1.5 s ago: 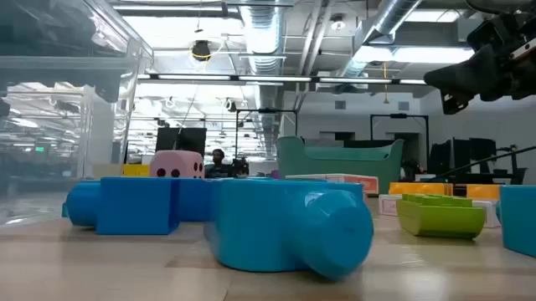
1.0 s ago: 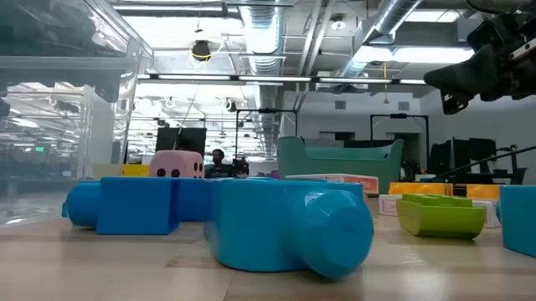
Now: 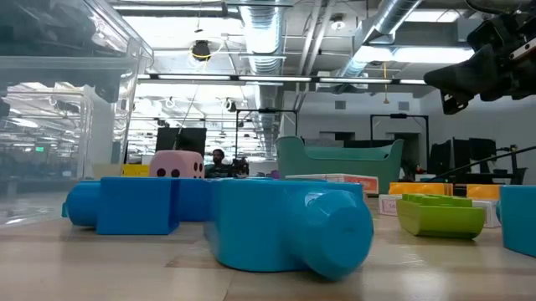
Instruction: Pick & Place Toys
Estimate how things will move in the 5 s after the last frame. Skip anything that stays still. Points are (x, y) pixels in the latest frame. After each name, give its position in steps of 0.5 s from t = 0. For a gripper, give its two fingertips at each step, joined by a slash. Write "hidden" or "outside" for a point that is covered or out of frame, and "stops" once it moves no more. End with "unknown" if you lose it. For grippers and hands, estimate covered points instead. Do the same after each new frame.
robot's left gripper: (139, 63)/(139, 62) (139, 62)/(139, 62) (135, 15)/(135, 15) outside outside outside outside outside outside outside outside
robot's right gripper: (423, 80)/(423, 80) (423, 80)/(423, 80) (423, 80)/(423, 80) (423, 80)/(423, 80) outside outside outside outside outside outside outside

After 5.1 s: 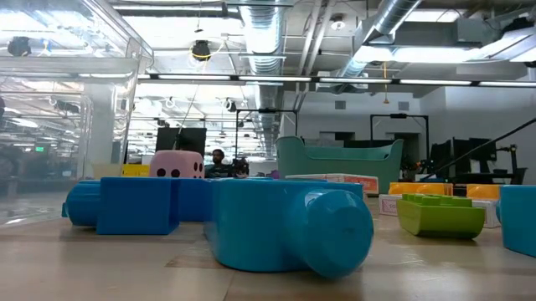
light blue toy block: (524, 220) (524, 220) (524, 220) (524, 220) (524, 220) (524, 220) (524, 220) (524, 220) (517, 220) (507, 220) (499, 221)
lime green toy block: (441, 217) (441, 217) (441, 217) (441, 217) (441, 217) (441, 217) (441, 217) (441, 217) (437, 216) (432, 216) (428, 216)

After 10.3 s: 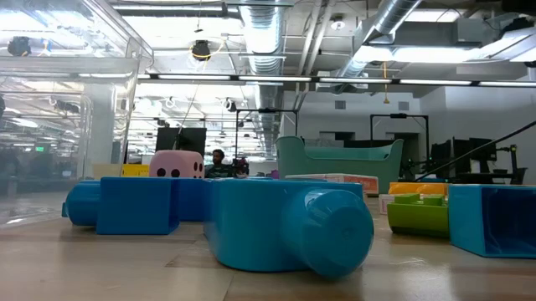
pink plush die: hidden hidden hidden hidden hidden hidden hidden (442, 89) (340, 51) (344, 87) (354, 133)
light blue toy block: (499, 221) (499, 221) (499, 221) (499, 221) (499, 221) (497, 221) (481, 220) (472, 220) stops
lime green toy block: (428, 216) (428, 216) (428, 216) (428, 216) (428, 216) (426, 216) (408, 214) (397, 213) stops
robot's right gripper: outside outside outside outside outside outside outside (514, 27)/(411, 32) (318, 35)/(340, 53) (327, 77)/(351, 86) (337, 134)/(361, 134)

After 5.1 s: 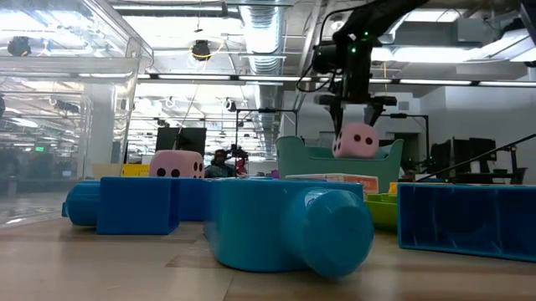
pink plush die: (356, 143) (358, 153) (352, 168) (358, 173) stops
pink plush die: (177, 176) (177, 176) (177, 176) (177, 176) (177, 176) (177, 176) (177, 176) (177, 176) (178, 176) (180, 176) (199, 162)
robot's left gripper: outside outside outside (205, 8)/outside (181, 107)/(207, 105) (169, 126)/(204, 123) (162, 142)/(200, 140) (159, 151)/(198, 148) (162, 157)/(200, 154) (164, 165)/(202, 163) (176, 159)/(206, 155)
robot's right gripper: (338, 138)/(362, 138) (344, 139)/(375, 136) (342, 127)/(373, 126) (343, 66)/(373, 77) (351, 43)/(380, 58) (348, 41)/(377, 57) (338, 26)/(362, 48) (336, 21)/(358, 45) (336, 21)/(358, 45) (335, 20)/(357, 45) (333, 17)/(355, 42)

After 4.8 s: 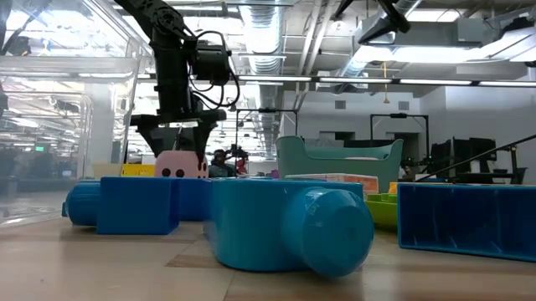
pink plush die: (181, 176) (227, 141) (272, 107) (318, 73) (317, 120) (315, 122) (311, 131) (308, 136) hidden hidden hidden
robot's left gripper: (166, 164)/(200, 163) (204, 129)/(230, 114) (256, 74)/(271, 47) (302, 78)/(321, 61) (303, 116)/(322, 111) (302, 118)/(321, 113) (293, 132)/(313, 129) (293, 131)/(314, 128) (291, 131)/(316, 127) (292, 131)/(317, 127) (292, 106)/(316, 98)
robot's right gripper: (334, 19)/(356, 44) (334, 14)/(356, 40) (344, 7)/(365, 32) stops

